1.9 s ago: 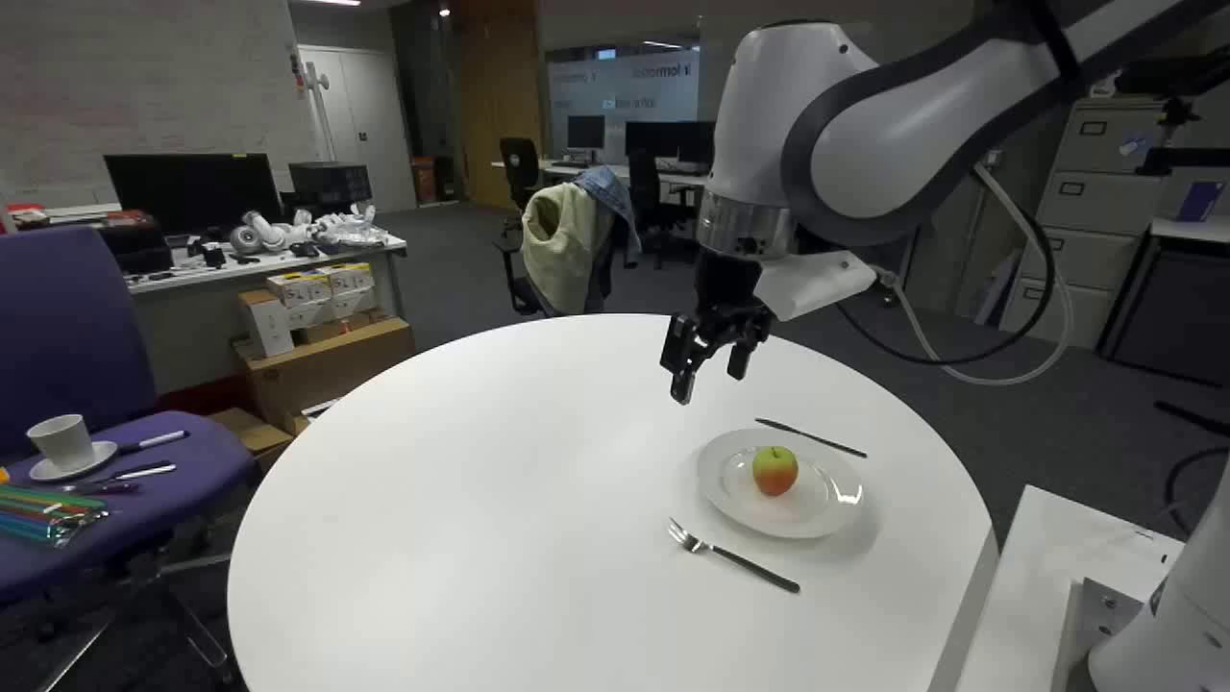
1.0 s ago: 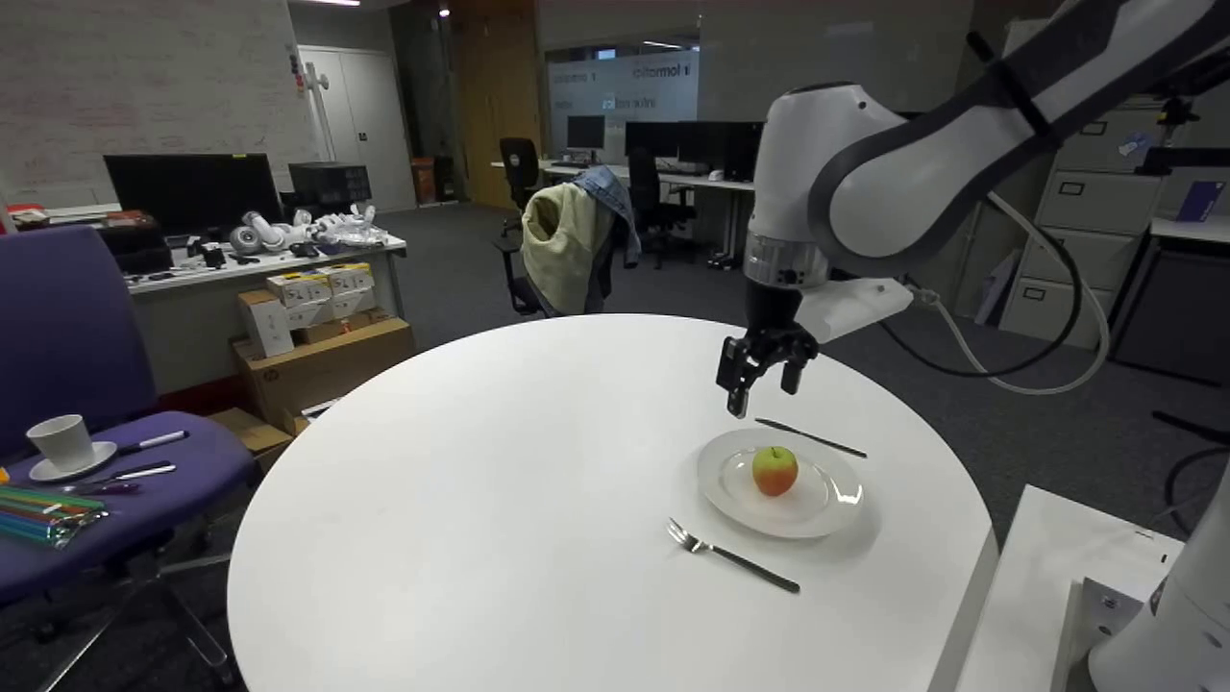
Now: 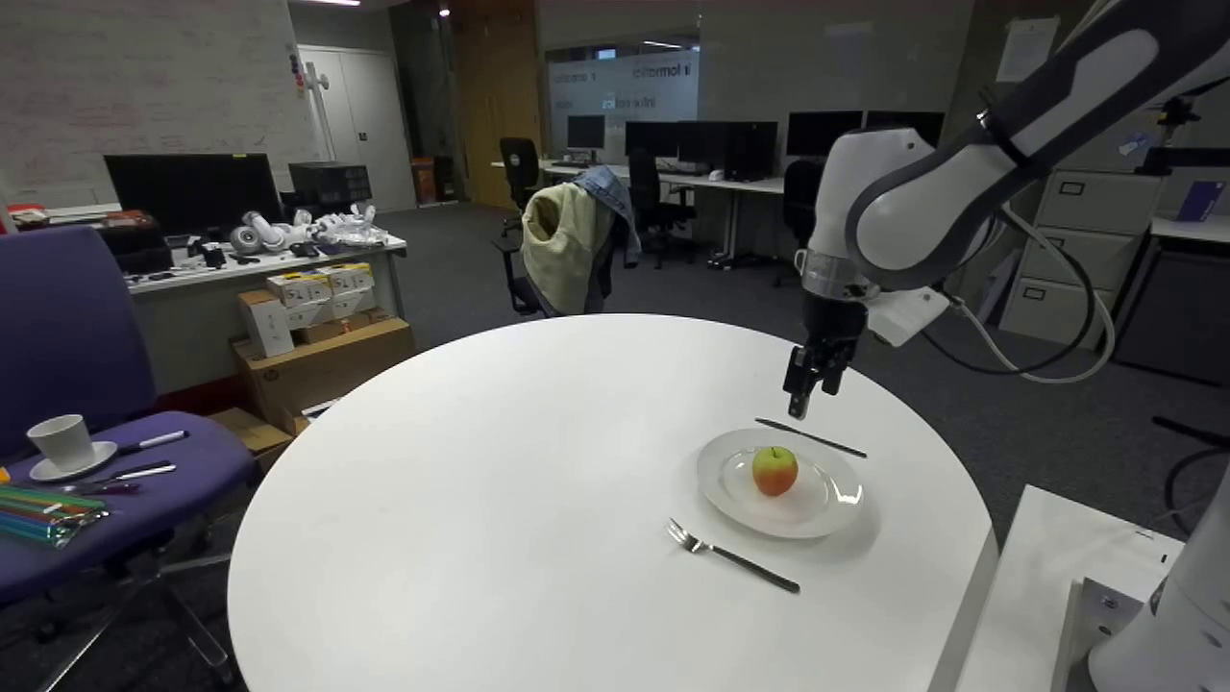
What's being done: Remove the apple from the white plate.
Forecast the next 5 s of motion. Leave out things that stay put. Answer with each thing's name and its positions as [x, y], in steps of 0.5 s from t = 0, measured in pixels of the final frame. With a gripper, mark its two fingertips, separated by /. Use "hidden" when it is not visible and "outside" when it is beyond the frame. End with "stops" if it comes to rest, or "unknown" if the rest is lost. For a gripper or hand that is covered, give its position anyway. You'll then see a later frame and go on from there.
gripper: [826, 392]/[796, 416] [827, 403]/[797, 427] [822, 417]/[791, 441] [819, 433]/[788, 457] [809, 435]/[780, 460] [797, 434]/[768, 458] [784, 439]/[754, 461] [785, 449]/[757, 473] [784, 449]/[756, 473] [784, 447]/[759, 473] [788, 445]/[767, 474]

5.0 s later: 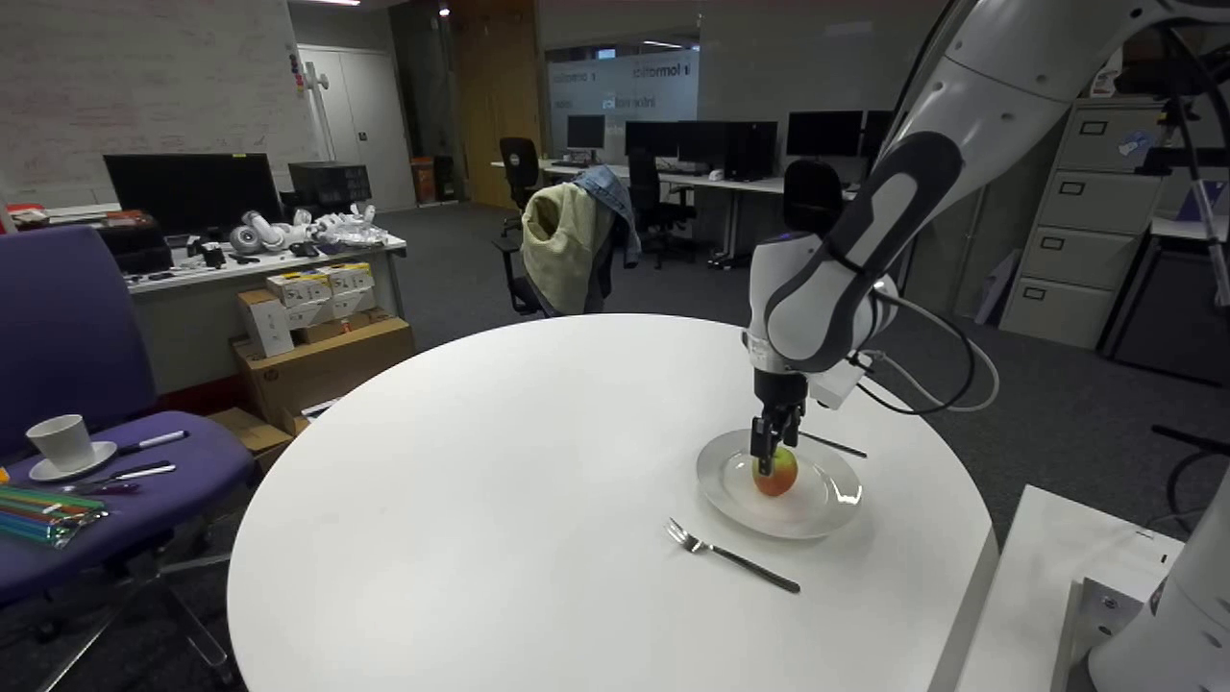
red and green apple: [775, 471] [775, 471] [774, 463] [766, 407] [727, 369] [690, 363] [657, 380] [657, 394] [657, 408] [657, 419] [657, 419]
gripper: [788, 445]/[767, 474] [790, 461]/[773, 484] [790, 457]/[773, 478] [783, 399]/[762, 416] [744, 365]/[719, 377] [708, 361]/[682, 370] [675, 383]/[647, 389] [675, 410]/[648, 416] [678, 416]/[650, 423] [683, 409]/[646, 418] [678, 370]/[643, 379]

